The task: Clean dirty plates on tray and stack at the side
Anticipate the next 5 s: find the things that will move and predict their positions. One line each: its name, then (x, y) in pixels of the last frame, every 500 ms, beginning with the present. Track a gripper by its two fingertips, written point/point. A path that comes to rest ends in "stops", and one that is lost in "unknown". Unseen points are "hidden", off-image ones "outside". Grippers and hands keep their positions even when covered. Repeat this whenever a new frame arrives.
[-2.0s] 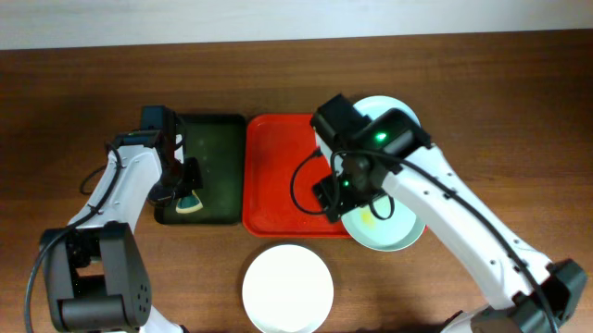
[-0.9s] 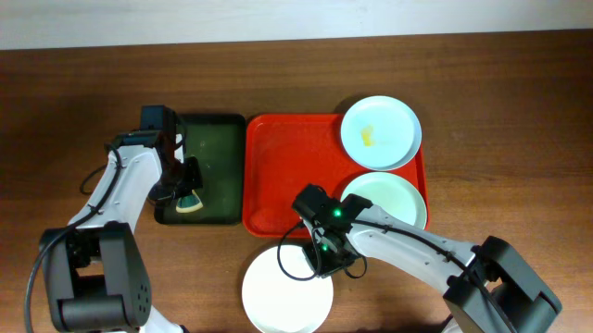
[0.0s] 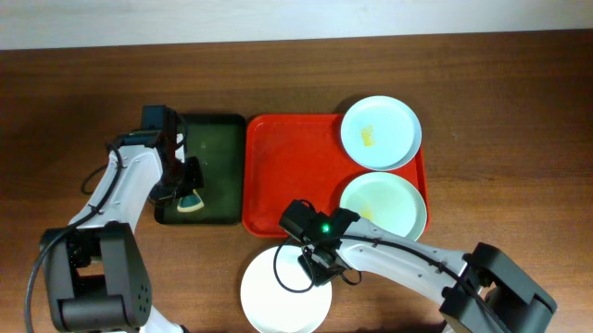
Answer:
white plate: (285, 290) (289, 290) (299, 194) (493, 142) (484, 148) (475, 154) (468, 159) stops
pale green plate: (383, 211) (383, 211) (383, 211) (383, 211) (383, 211) (383, 211) (378, 209) (352, 199) (326, 182) (316, 176) (312, 177)
green and yellow sponge: (190, 195) (190, 195) (192, 195) (192, 195) (192, 195) (192, 195) (193, 195) (193, 195) (193, 194) (194, 181) (207, 168)
robot's left gripper: (188, 191)/(188, 191) (188, 191)/(188, 191) (191, 191)/(191, 191) (191, 191)/(191, 191) (191, 191)/(191, 191) (191, 191)/(191, 191) (192, 191)/(192, 191) (192, 191)/(192, 191) (192, 190)/(192, 190) (196, 183)/(196, 183) (187, 161)/(187, 161)
robot's right gripper: (320, 273)/(326, 268) (327, 273)/(327, 273) (346, 186)/(346, 186) (524, 172)/(524, 172) (491, 166)/(515, 191) (425, 212)/(463, 236) (406, 236)/(424, 242) (364, 227)/(373, 229) (328, 203)/(332, 205) (385, 169)/(420, 170) (379, 199)/(407, 206)

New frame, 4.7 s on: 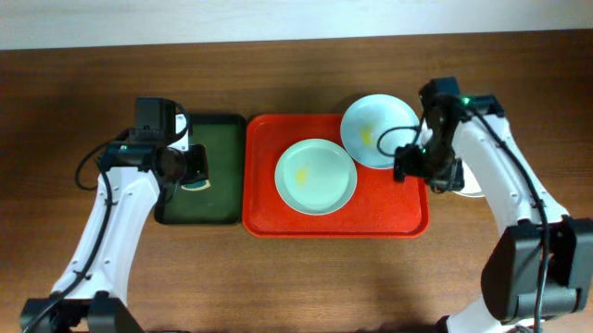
pale green plate: (316, 176) (310, 177) (303, 179) (298, 180) stops
green and yellow sponge: (195, 172) (216, 165) (237, 158) (255, 152) (260, 153) (265, 154) (266, 157) (268, 164) (285, 176) (281, 176) (277, 177)
robot's left gripper: (194, 170)/(194, 170) (191, 156)/(191, 156) (250, 148)/(250, 148) (259, 148)/(259, 148) (269, 149)/(269, 149) (270, 150)/(270, 150) (270, 150)/(270, 150) (270, 159)/(270, 159) (282, 171)/(282, 171) (297, 179)/(297, 179) (279, 174)/(279, 174)
robot's right gripper: (396, 180)/(434, 186) (377, 197)/(387, 199) (349, 194)/(360, 196) (317, 199)/(339, 206) (335, 190)/(343, 193) (337, 187)/(344, 189) (334, 182)/(339, 183) (337, 187)/(338, 188) stops

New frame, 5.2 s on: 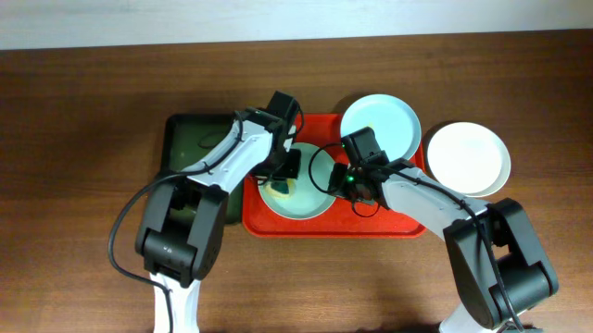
pale green plate: (297, 180) (297, 180) (297, 180) (298, 181) (298, 181) (296, 176) (292, 167) (282, 155) (252, 128) (223, 102) (195, 83)
green and yellow sponge: (281, 180) (294, 179) (277, 184) (268, 171) (216, 170) (186, 178) (191, 187) (195, 194) stops
robot's left gripper: (286, 179)/(286, 179) (300, 179)/(300, 179) (278, 181)/(278, 181) (302, 193)/(302, 193) (181, 153)/(181, 153) (188, 189)/(188, 189) (192, 192)/(192, 192) stops
robot's right gripper: (337, 187)/(337, 187) (337, 187)/(338, 187) (337, 188)/(338, 188) (337, 187)/(338, 188) (337, 188)/(338, 188) (337, 188)/(338, 189) (337, 190)/(337, 190) (330, 153)/(330, 153) (296, 128)/(296, 128) (267, 104)/(267, 104) (235, 70)/(235, 70)

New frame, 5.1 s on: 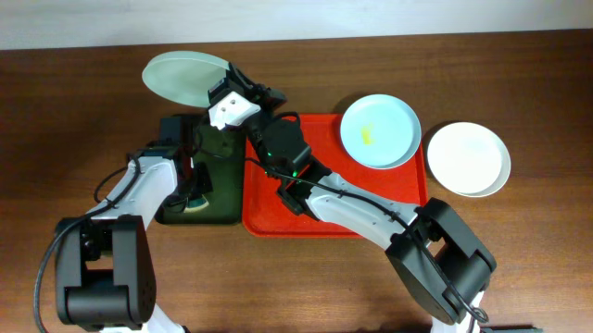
pale green plate: (189, 80) (208, 95) (301, 118) (394, 140) (469, 158) stops
light blue plate: (381, 131) (381, 131) (381, 131) (381, 131) (381, 131) (381, 131) (381, 131) (381, 131) (381, 131) (364, 148) (338, 169)
robot's right gripper: (232, 67)/(233, 67) (254, 82)/(254, 81) (325, 101)/(325, 101) (516, 148)/(516, 148) (497, 167)/(519, 189) (402, 158)/(434, 165) (334, 164)/(368, 144) (334, 164)/(368, 144) (343, 153)/(353, 148) (329, 170)/(334, 169) (326, 150)/(340, 151)

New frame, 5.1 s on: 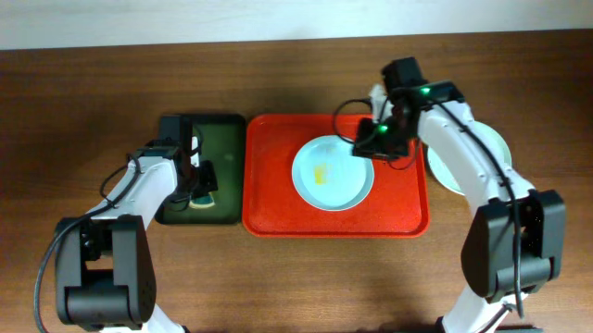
light blue plate: (333, 173) (331, 174) (329, 177) (321, 184) (314, 191) (309, 193) (309, 190) (309, 188) (307, 186) (299, 184) (299, 186)
green and yellow sponge: (201, 191) (205, 191) (205, 191) (205, 193) (203, 185) (193, 146) (208, 158) (245, 164) (274, 169) (275, 174) (276, 178)
robot's left gripper: (203, 189)/(203, 189) (207, 189)/(207, 189) (207, 189)/(207, 189) (207, 189)/(207, 189) (204, 187)/(204, 187) (189, 149)/(189, 149) (211, 152)/(211, 152) (232, 153)/(232, 153) (279, 165)/(279, 165) (279, 171)/(279, 171) (282, 179)/(282, 179)
robot's right gripper: (354, 153)/(368, 155) (372, 162)/(375, 163) (370, 180)/(371, 180) (365, 179)/(369, 179) (350, 195)/(350, 195) (350, 193)/(350, 193) (350, 191)/(350, 191) (350, 191)/(350, 191) (345, 185)/(345, 185) (341, 190)/(341, 190) (340, 190)/(341, 190)

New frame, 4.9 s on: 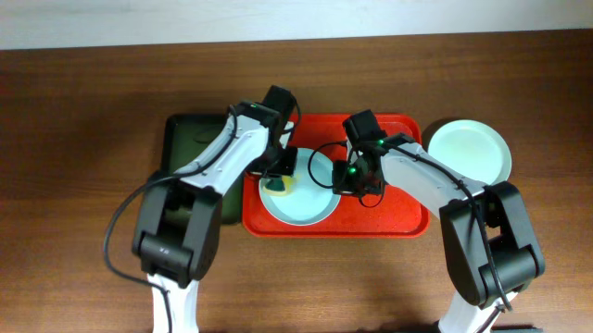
green and yellow sponge: (276, 178) (274, 178) (271, 179) (269, 179) (300, 199) (307, 202) (307, 200) (256, 194) (205, 189) (195, 186) (195, 186)
robot's left gripper: (280, 174)/(280, 174) (309, 189)/(309, 189) (267, 162)/(267, 162) (273, 176)/(273, 176) (306, 200)/(306, 200) (278, 179)/(278, 179) (311, 199)/(311, 199) (258, 156)/(258, 156) (197, 186)/(197, 186) (128, 129)/(174, 112) (94, 140)/(138, 116)

